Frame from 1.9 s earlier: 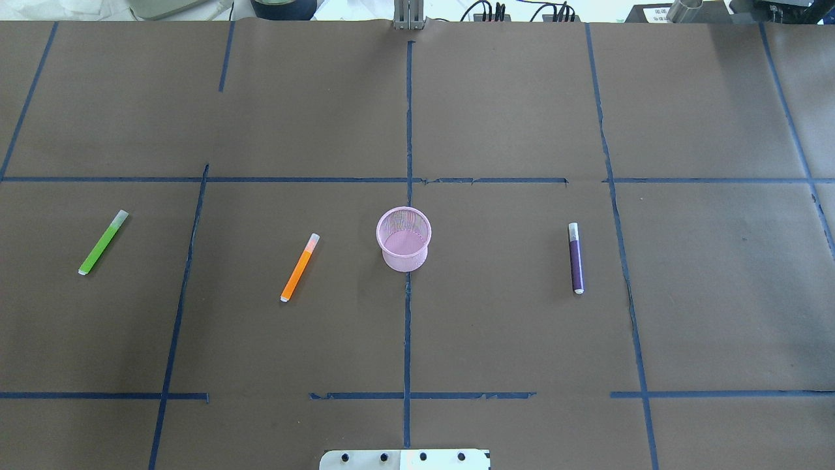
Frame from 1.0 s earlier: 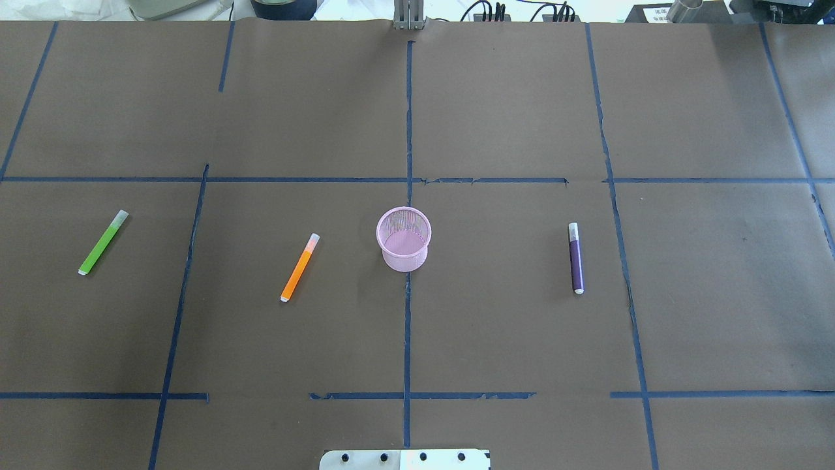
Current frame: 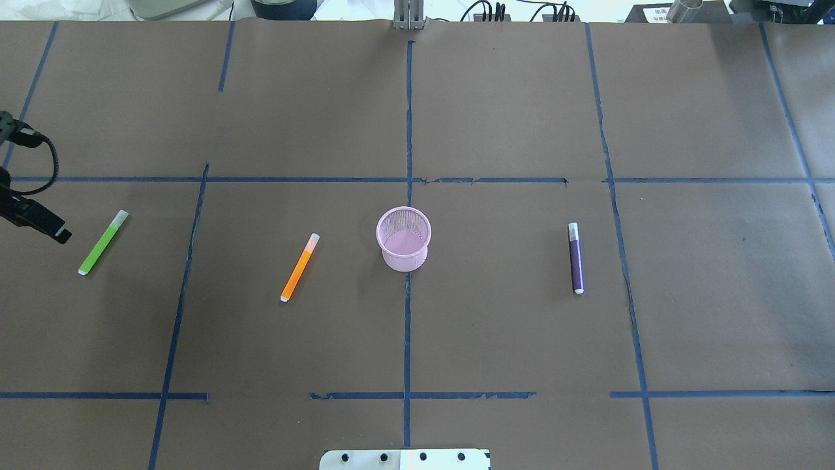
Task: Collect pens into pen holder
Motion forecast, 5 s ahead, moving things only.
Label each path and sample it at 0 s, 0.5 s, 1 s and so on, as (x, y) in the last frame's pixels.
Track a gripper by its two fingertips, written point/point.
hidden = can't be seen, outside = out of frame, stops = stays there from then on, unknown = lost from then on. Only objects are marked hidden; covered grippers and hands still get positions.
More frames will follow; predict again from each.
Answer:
green highlighter pen: (103, 243) (103, 243) (103, 243) (103, 243) (105, 243) (120, 236) (186, 209) (313, 191) (402, 184) (406, 196) (407, 226)
robot's left gripper: (25, 225)/(64, 241) (67, 222)/(105, 241) (86, 220)/(120, 237) (93, 227)/(121, 241) (101, 235)/(119, 245) (116, 236)/(123, 239) (217, 193)/(224, 196) (346, 182)/(355, 184) (401, 178)/(411, 180) (398, 193)/(408, 195) (401, 202)/(412, 204)

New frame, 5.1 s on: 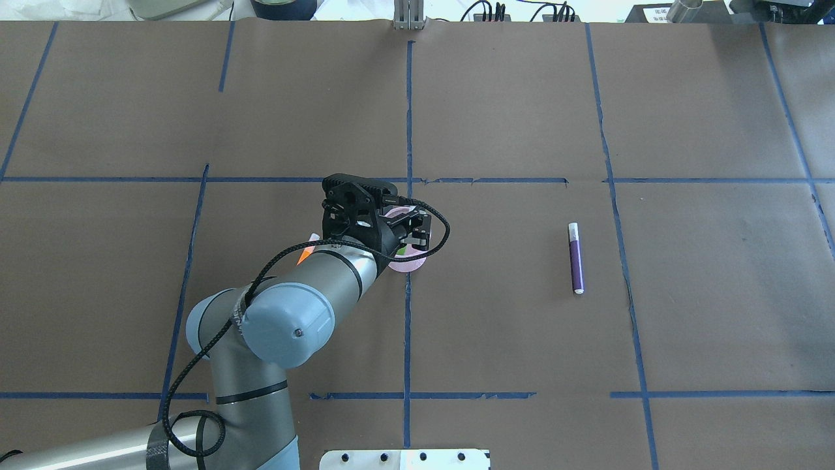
robot's left gripper: (397, 201)/(417, 205) (376, 170)/(419, 178) (297, 154)/(336, 160) (215, 141)/(255, 150) (123, 127)/(166, 147) (110, 128)/(153, 148) (110, 127)/(155, 147) stops
robot's right gripper: outside outside outside outside outside outside outside outside outside outside (751, 169)/(758, 169)

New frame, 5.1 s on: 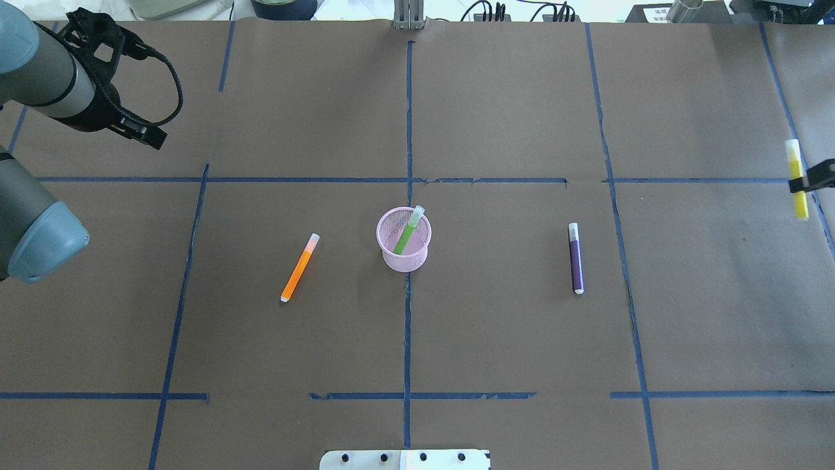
yellow highlighter pen: (797, 180) (620, 121) (428, 162) (414, 180) (406, 197) (406, 213) (407, 230) stops
robot's left gripper: (106, 120)/(153, 142) (91, 118)/(139, 139) (81, 115)/(130, 135) (79, 114)/(130, 135) (79, 115)/(130, 135) (83, 117)/(134, 137) (139, 157)/(187, 171) (228, 214)/(275, 227) (259, 239)/(303, 252) (275, 246)/(309, 257) (286, 261)/(315, 270)
robot's right gripper: (724, 158)/(731, 158) (551, 128)/(559, 129) (419, 171)/(429, 171) (406, 189)/(416, 189) (401, 202)/(411, 202) (390, 204)/(417, 203) (379, 188)/(431, 186) (429, 145)/(484, 146) (520, 112)/(574, 120) (568, 109)/(622, 117) (572, 105)/(626, 114)

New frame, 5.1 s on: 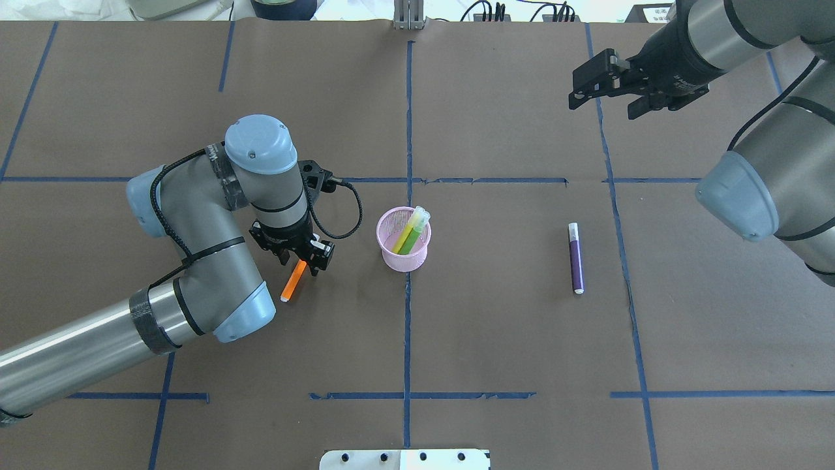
orange highlighter pen: (300, 268) (301, 269) (303, 259) (318, 187) (352, 170) (384, 184) (399, 216) (409, 233) stops
robot's left gripper: (287, 262)/(315, 271) (296, 267)/(307, 271) (299, 252)/(307, 255) (308, 185)/(317, 187) (356, 170)/(365, 171) (380, 187)/(390, 187) (385, 198)/(396, 199) (385, 190)/(417, 192) (310, 141)/(352, 150) (202, 123)/(241, 139) (153, 119)/(194, 133)
robot's right gripper: (572, 105)/(626, 114) (572, 105)/(626, 113) (578, 96)/(633, 105) (591, 82)/(646, 93) (598, 74)/(653, 86) (602, 73)/(657, 85) (607, 78)/(662, 91) (613, 86)/(668, 98) (604, 138)/(656, 147) (568, 207)/(618, 212) (560, 242)/(609, 243)

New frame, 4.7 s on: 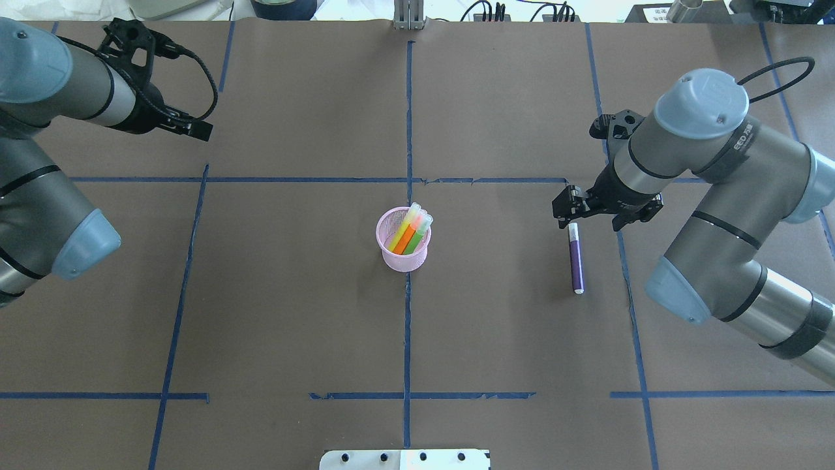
purple highlighter pen: (575, 259) (575, 259) (575, 259) (575, 259) (575, 259) (575, 259) (575, 256) (547, 243) (500, 224) (452, 206) (420, 203)
robot's left gripper: (170, 119)/(211, 134) (149, 119)/(190, 133) (146, 119)/(188, 133) (146, 119)/(188, 133) (146, 119)/(189, 133) (146, 119)/(188, 134) (146, 118)/(189, 133) stops
robot's right gripper: (563, 225)/(613, 227) (557, 253)/(605, 255) (556, 256)/(602, 258) (560, 253)/(588, 254) (565, 252)/(586, 254) (566, 253)/(587, 254) (571, 254)/(580, 255) (549, 227)/(558, 228) (494, 194)/(504, 195) (441, 190)/(452, 190) (417, 202)/(427, 202)

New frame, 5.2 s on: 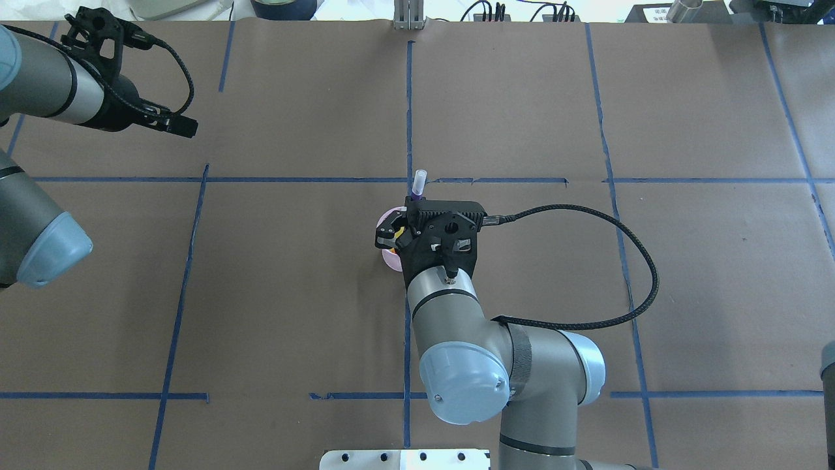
purple highlighter pen: (411, 209) (406, 228) hidden (404, 228) stops
robot's left gripper: (152, 114)/(194, 129) (151, 114)/(194, 129) (144, 127)/(186, 141) (86, 137)/(125, 157) outside outside outside outside outside outside outside
robot's right gripper: (411, 203)/(421, 203) (407, 212)/(423, 212) (393, 205)/(443, 206) (468, 168)/(512, 171) (623, 122)/(667, 121) (755, 112)/(812, 112) outside outside outside outside outside

